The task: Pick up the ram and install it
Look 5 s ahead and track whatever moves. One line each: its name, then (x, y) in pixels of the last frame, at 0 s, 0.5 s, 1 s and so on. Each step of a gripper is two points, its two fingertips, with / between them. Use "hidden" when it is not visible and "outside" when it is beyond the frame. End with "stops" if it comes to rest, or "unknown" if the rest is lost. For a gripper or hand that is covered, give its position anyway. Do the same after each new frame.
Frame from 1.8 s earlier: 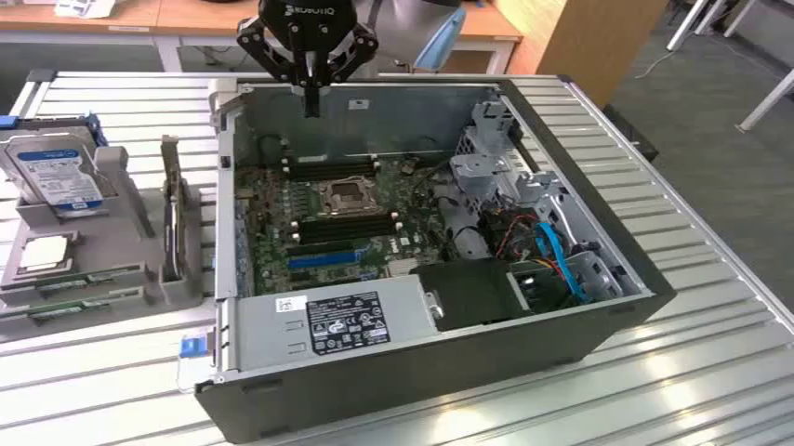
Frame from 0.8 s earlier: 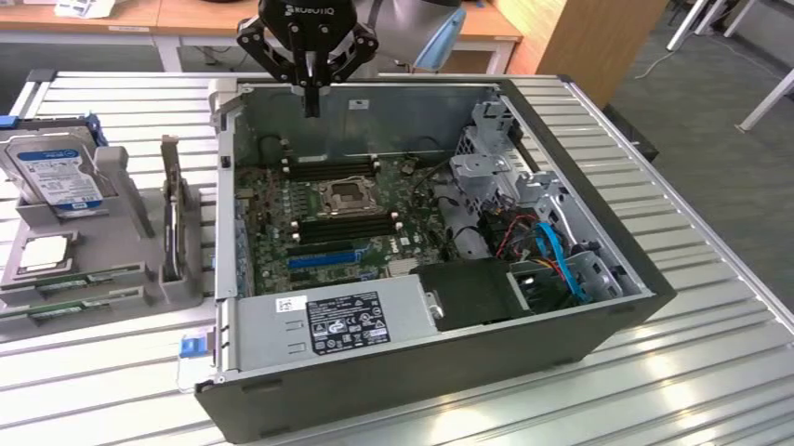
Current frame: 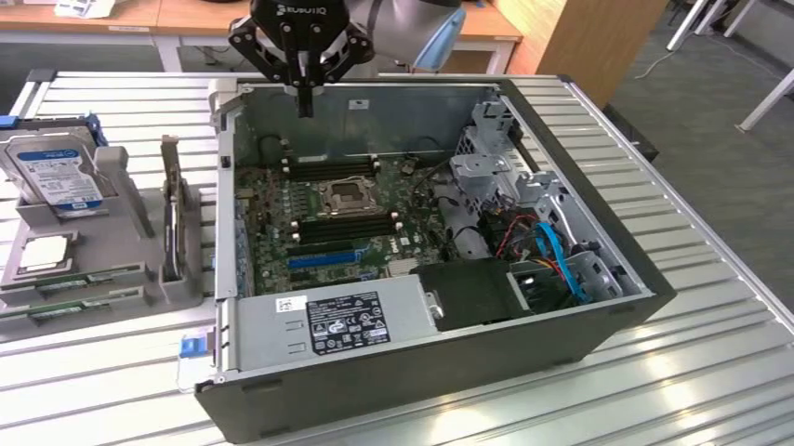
gripper: (306, 113)/(306, 113) (300, 113)/(300, 113) (293, 113)/(293, 113) (285, 113)/(285, 113) (279, 114)/(278, 114) (271, 114)/(271, 114) (265, 114)/(264, 114) (257, 114)/(257, 114) (250, 115)/(250, 115) (245, 115)/(245, 115) (239, 115)/(239, 115)

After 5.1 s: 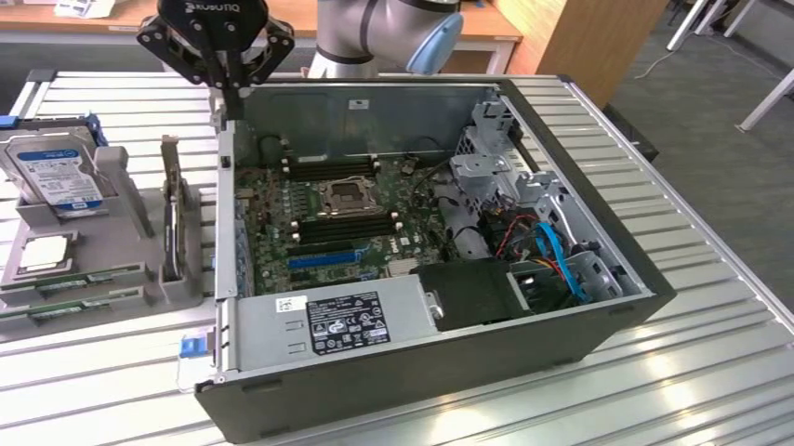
gripper: (238, 115)/(238, 115) (231, 115)/(231, 115) (224, 116)/(224, 116) (216, 116)/(216, 116) (208, 116)/(207, 116) (199, 116)/(199, 116) (188, 117)/(188, 117) (178, 117)/(178, 117) (168, 117)/(167, 117) (158, 118)/(157, 118) (148, 118)/(148, 118)

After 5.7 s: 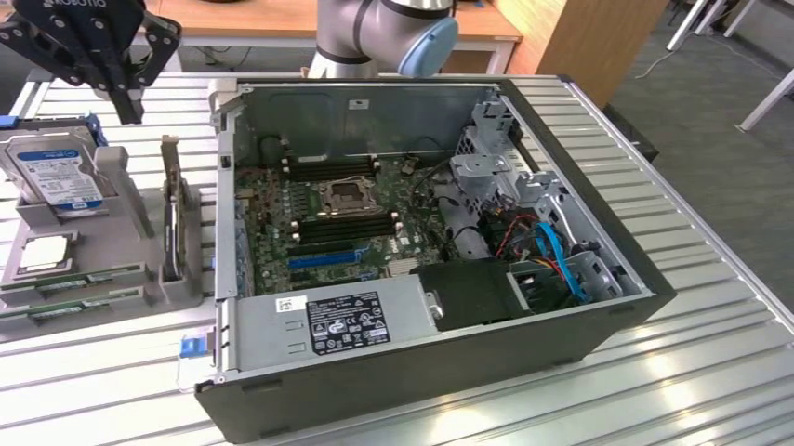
gripper: (137, 118)/(137, 118) (131, 119)/(131, 119) (125, 119)/(124, 119) (118, 119)/(118, 119) (112, 120)/(112, 120) (106, 120)/(106, 120) (100, 120)/(100, 120) (92, 121)/(92, 121) (84, 121)/(84, 121) (76, 121)/(76, 121) (67, 122)/(67, 122)

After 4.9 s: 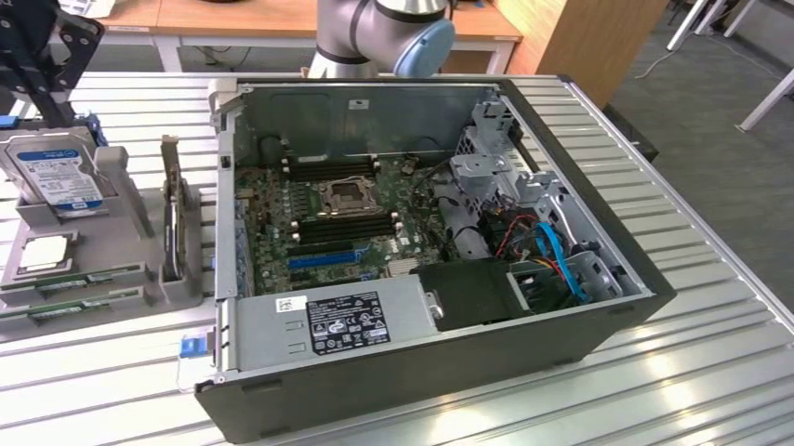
gripper: (69, 122)/(69, 122) (61, 122)/(61, 122) (54, 123)/(53, 123) (47, 123)/(47, 123) (41, 123)/(41, 123) (34, 124)/(34, 124) (28, 124)/(28, 124) (27, 124)/(27, 124) stops

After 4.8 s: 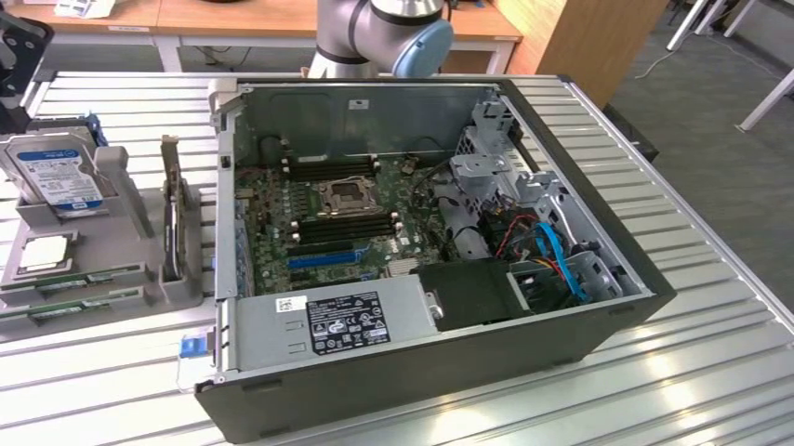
gripper: (25, 127)/(25, 127) (23, 131)/(23, 131) (22, 134)/(21, 134) (20, 136)/(20, 136) (19, 138)/(19, 138) (18, 140)/(18, 140) stops

